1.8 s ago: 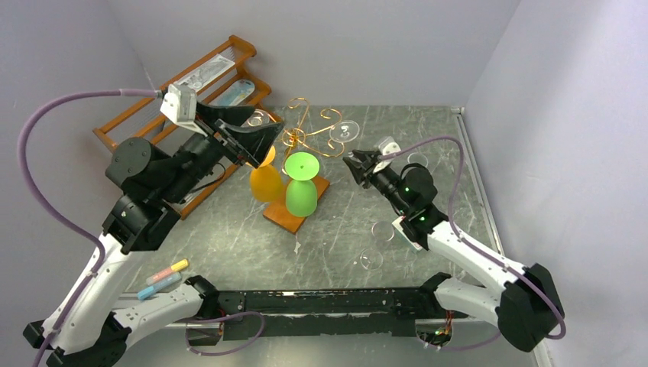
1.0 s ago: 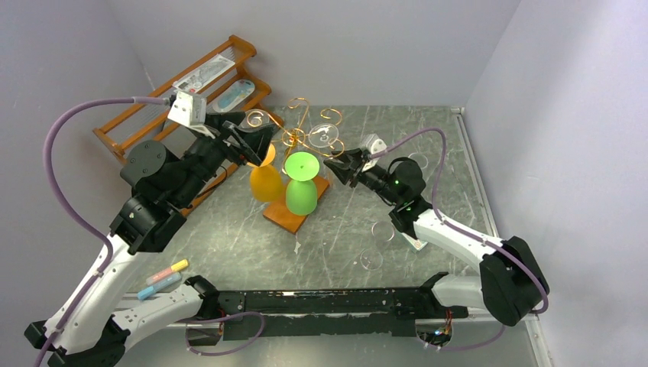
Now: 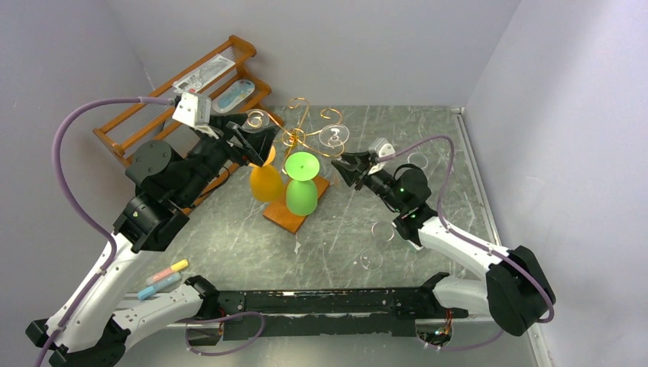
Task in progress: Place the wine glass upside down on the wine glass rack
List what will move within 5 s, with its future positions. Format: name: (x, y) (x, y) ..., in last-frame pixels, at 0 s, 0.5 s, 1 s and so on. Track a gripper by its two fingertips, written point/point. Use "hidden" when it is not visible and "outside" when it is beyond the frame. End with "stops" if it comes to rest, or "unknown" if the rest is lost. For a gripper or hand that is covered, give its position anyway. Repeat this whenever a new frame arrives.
clear champagne flute: (378, 244) (378, 244) (378, 244) (378, 244) (378, 244) (380, 237) (383, 229) (393, 194) (410, 137) (405, 128) (399, 122)
robot's left gripper: (247, 115)/(276, 125) (249, 116)/(278, 126) (249, 117)/(278, 126) (247, 119)/(278, 128) (250, 120)/(281, 132) (258, 118)/(289, 128) (265, 121)/(294, 130) (295, 122)/(317, 126) (332, 119)/(346, 115) (359, 109)/(368, 98) (371, 93)/(373, 88)
robot's right gripper: (333, 159)/(339, 153) (330, 160)/(336, 154) (334, 164)/(348, 151) (361, 156)/(381, 149) (381, 199)/(403, 198) (389, 229)/(399, 227) (398, 227)/(398, 227) (418, 192)/(419, 192) (438, 152)/(438, 152) (437, 146)/(437, 146) (424, 145)/(424, 145)

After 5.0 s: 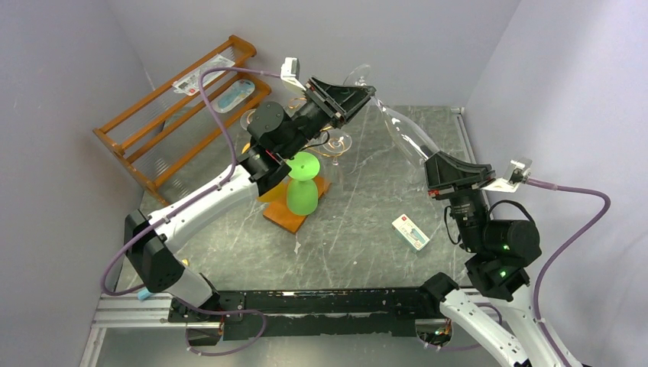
clear champagne flute: (398, 122) (389, 119) (376, 119) (356, 122) (358, 153) (353, 161) (354, 164) (369, 157) (386, 128) (369, 116) (348, 108)
robot's left gripper: (372, 91)/(373, 87) (373, 81)/(373, 81) (362, 74)/(363, 74) (360, 92)/(360, 93) (371, 135)/(371, 137) (368, 147)/(368, 149) (368, 151)/(368, 153) (356, 132)/(358, 160) (298, 116)/(322, 145) (245, 125)/(278, 142) (234, 129)/(268, 141)
robot's right gripper: (425, 144)/(425, 144) (412, 148)/(412, 148) (394, 176)/(411, 167) (398, 185)/(419, 166) (361, 152)/(372, 138) (351, 158)/(355, 147) (349, 161)/(349, 161) (364, 153)/(365, 152) (386, 117)/(387, 117) (360, 106)/(361, 106) (343, 101)/(344, 101)

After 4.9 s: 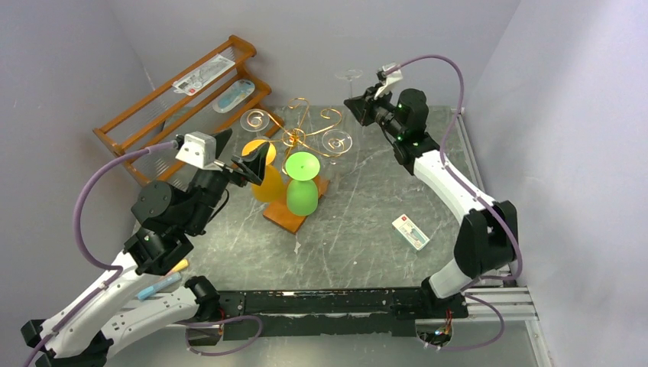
clear champagne flute: (350, 107) (332, 117) (327, 126) (324, 131) (322, 136) (322, 142) (331, 136) stops
robot's left gripper: (233, 129)/(268, 141) (237, 130)/(272, 142) (237, 130)/(272, 141) (238, 130)/(273, 141) (239, 130)/(274, 142) (241, 130)/(275, 142) (241, 130)/(275, 142) (240, 130)/(275, 142) (242, 131)/(277, 142) (245, 131)/(279, 143) (249, 132)/(283, 146)
robot's right gripper: (347, 99)/(348, 99) (326, 114)/(326, 113) (323, 123)/(323, 122) (322, 125)/(322, 124) (321, 132)/(321, 131) (323, 141)/(324, 140) (332, 131)/(332, 130) (332, 126)/(333, 125) (329, 132)/(332, 125) (340, 132)/(350, 121) (385, 139)/(402, 140)

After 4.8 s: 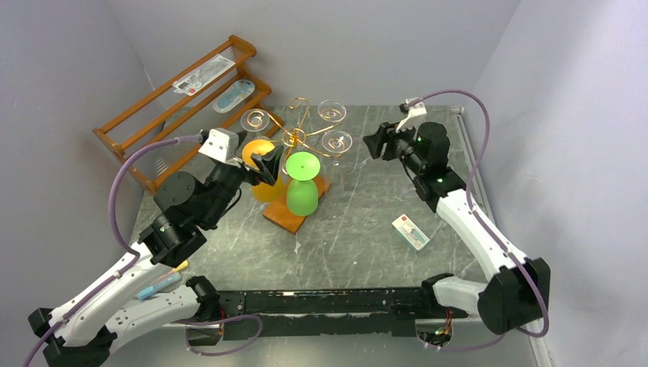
clear wide-bowled wine glass: (415, 173) (415, 173) (414, 173) (405, 171) (406, 156) (413, 143) (416, 140) (415, 133) (415, 127) stops
robot's left gripper: (247, 131)/(281, 145) (257, 133)/(289, 148) (263, 135)/(294, 150) (276, 139)/(305, 156) (305, 134)/(329, 142) (350, 130)/(361, 123) (348, 120)/(358, 114) (355, 104)/(363, 100) (368, 101)/(380, 108) (364, 96)/(381, 112) (355, 92)/(368, 104)
robot's right gripper: (365, 136)/(380, 132) (403, 156)/(419, 160) (399, 162)/(408, 163) (397, 164)/(397, 164) (413, 149)/(413, 149) (433, 156)/(433, 156) (434, 160)/(434, 160) (436, 153)/(436, 153) stops

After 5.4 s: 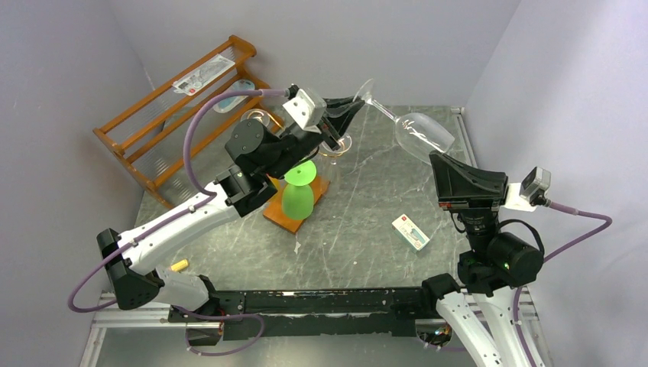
clear wide-bowled wine glass: (411, 127) (405, 124) (396, 117) (396, 119) (394, 124) (392, 121) (389, 104) (376, 97) (369, 99) (366, 97) (352, 84)
robot's left gripper: (362, 99)/(363, 100) (366, 103)/(366, 104) (365, 98)/(366, 98) (380, 106)/(380, 107) (384, 111)/(384, 112) (376, 99)/(384, 121) (339, 46)/(376, 78) (333, 68)/(346, 75) (356, 86)/(359, 89) (362, 92)/(363, 93) (352, 77)/(352, 77)
robot's right gripper: (434, 150)/(434, 150) (427, 162)/(436, 153) (442, 157)/(455, 159) (412, 95)/(424, 102) (389, 95)/(394, 99) (394, 100)/(394, 100) (396, 88)/(396, 88) (386, 89)/(386, 89) (377, 92)/(377, 92) (376, 90)/(376, 90) (377, 87)/(388, 86)

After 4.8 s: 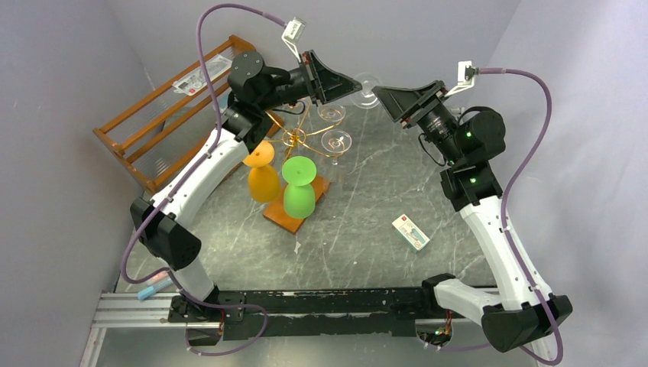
clear wide-bowled wine glass: (366, 93) (320, 62) (296, 77) (275, 89) (275, 101) (282, 109) (297, 114) (299, 113) (292, 114) (288, 119) (288, 122)
robot's left gripper: (361, 85)/(361, 86) (314, 53)/(314, 53) (281, 67)/(281, 67) (269, 69)/(269, 69) (271, 81)/(271, 81) (275, 89)/(275, 89) (292, 93)/(292, 92) (303, 90)/(303, 90) (291, 91)/(291, 90) (284, 89)/(286, 85) (284, 93)/(285, 91)
robot's right gripper: (375, 87)/(381, 87) (394, 93)/(409, 91) (397, 104)/(412, 105) (406, 105)/(421, 107) (417, 106)/(433, 109) (424, 107)/(441, 112) (419, 128)/(434, 134) (422, 130)/(436, 135) (423, 131)/(438, 136) stops

